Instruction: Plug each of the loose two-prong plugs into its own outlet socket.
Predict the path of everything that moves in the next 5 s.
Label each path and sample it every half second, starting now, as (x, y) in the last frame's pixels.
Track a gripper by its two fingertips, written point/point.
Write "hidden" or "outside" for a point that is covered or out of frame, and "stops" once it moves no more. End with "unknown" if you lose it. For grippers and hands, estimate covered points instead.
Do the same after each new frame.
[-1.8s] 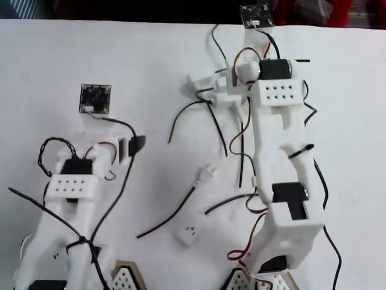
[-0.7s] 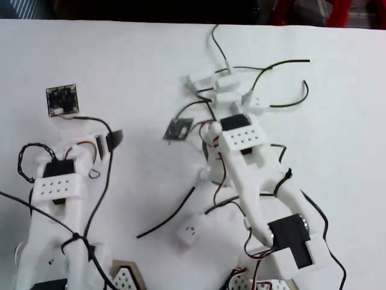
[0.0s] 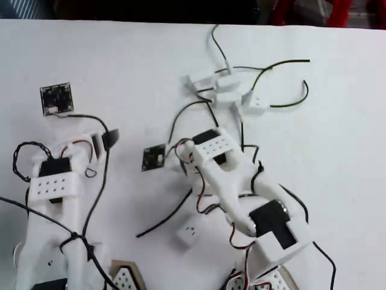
white plug with black cord: (206, 175) (202, 168) (201, 152) (199, 144) (196, 145) (194, 148) (193, 149) (193, 147) (191, 146) (181, 140) (173, 134)
left gripper: (86, 140)/(118, 133) (86, 140)/(118, 133) (86, 140)/(118, 133) (86, 140)/(118, 133) (86, 140)/(118, 133) (87, 140)/(119, 133) (88, 140)/(120, 133) (88, 140)/(120, 133) (89, 137)/(122, 131) (96, 123)/(133, 120) (106, 111)/(147, 112)
right gripper: (201, 182)/(210, 167) (200, 175)/(206, 162) (197, 158)/(205, 146) (194, 149)/(203, 138) (191, 151)/(201, 140) (189, 154)/(199, 142) (188, 155)/(197, 144) (188, 153)/(198, 141) (186, 152)/(196, 140) (175, 145)/(187, 135) (167, 139)/(180, 130)

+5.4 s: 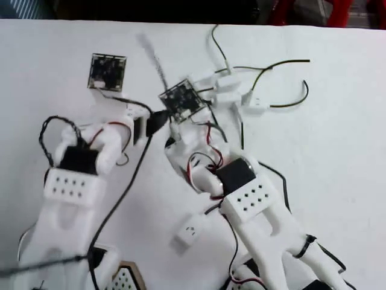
white plug with black cord: (175, 130) (177, 131) (179, 141) (199, 132) (238, 116) (274, 104) stops
white outlet socket with black cord: (191, 229) (191, 229) (191, 229) (191, 229) (191, 229) (191, 229) (191, 225) (189, 202) (174, 173) (159, 135) (155, 142)
left gripper: (125, 108)/(168, 115) (132, 114)/(177, 129) (130, 117)/(174, 132) (133, 126)/(175, 142) (155, 159)/(183, 179) (183, 203)/(197, 226) (184, 211)/(201, 230) (183, 195)/(196, 211) (168, 165)/(181, 182) (154, 126)/(170, 145) (148, 130)/(176, 156)
right gripper: (168, 138)/(182, 128) (169, 137)/(183, 128) (169, 144)/(185, 136) (188, 134)/(205, 128) (227, 114)/(243, 113) (265, 96)/(279, 101) stops

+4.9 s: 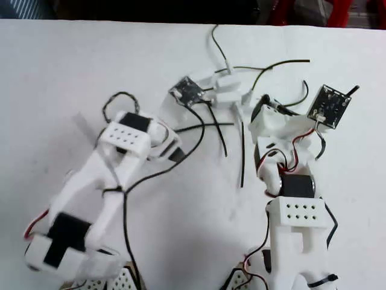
white plug with black cord: (273, 106) (273, 106) (273, 106) (273, 106) (273, 106) (273, 106) (273, 106) (273, 106) (252, 114) (205, 133) (178, 142)
white outlet socket with black cord: (155, 142) (154, 143) (153, 144) (150, 139) (153, 131) (174, 137) (179, 154) (168, 148) (165, 146) stops
left gripper: (151, 132)/(181, 159) (135, 123)/(157, 142) (137, 130)/(158, 152) (141, 132)/(160, 157) (145, 124)/(159, 145) (166, 130)/(176, 150) (172, 146)/(184, 170) (158, 130)/(173, 150) (145, 115)/(158, 131) (122, 123)/(131, 131) (107, 134)/(116, 136)
right gripper: (264, 98)/(277, 103) (264, 98)/(277, 103) (264, 98)/(277, 103) (264, 98)/(277, 103) (264, 98)/(277, 103) (264, 98)/(277, 103) (264, 98)/(277, 103) (264, 98)/(277, 103) (243, 109)/(257, 112) (196, 133)/(211, 130) (170, 144)/(184, 137)

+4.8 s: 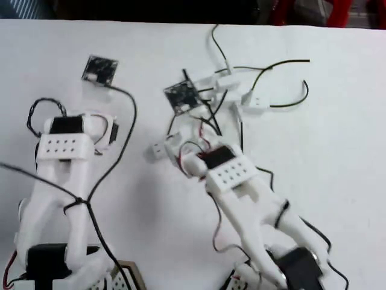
white plug with black cord: (179, 141) (177, 143) (175, 144) (173, 142) (172, 141) (172, 140) (171, 141) (170, 143) (178, 144) (186, 145) (194, 146)
white outlet socket with black cord: (165, 146) (165, 146) (165, 146) (166, 147) (166, 147) (166, 147) (168, 149) (168, 150) (175, 151) (183, 151) (191, 152)
left gripper: (107, 132)/(116, 134) (107, 137)/(116, 139) (107, 140)/(116, 141) (107, 140)/(116, 141) (107, 140)/(116, 141) (107, 140)/(116, 141) (107, 140)/(116, 141) (107, 140)/(116, 141) (106, 141)/(119, 142) (105, 141)/(122, 143) (104, 142)/(125, 144)
right gripper: (171, 143)/(185, 137) (170, 146)/(183, 139) (168, 148)/(181, 140) (167, 146)/(179, 138) (166, 145)/(178, 137) (166, 144)/(178, 136) (165, 146)/(177, 137) (164, 147)/(176, 139) (172, 148)/(184, 140) (179, 149)/(193, 141) (187, 150)/(201, 141)

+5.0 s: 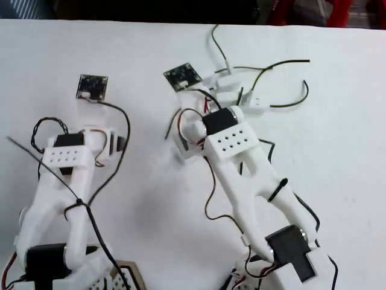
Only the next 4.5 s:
left gripper: (104, 142)/(125, 144) (108, 143)/(124, 145) (112, 145)/(123, 147) (119, 149)/(127, 152) (119, 147)/(127, 149) (120, 144)/(127, 145) (119, 142)/(126, 142) (120, 159)/(127, 159) (122, 184)/(129, 186) (122, 192)/(129, 194)
right gripper: (187, 150)/(201, 141) (186, 151)/(201, 142) (185, 151)/(202, 142) (183, 152)/(202, 142) (180, 151)/(201, 142) (179, 148)/(198, 143) (182, 150)/(193, 148) (198, 159)/(205, 158) (216, 181)/(223, 180) (218, 195)/(226, 193)

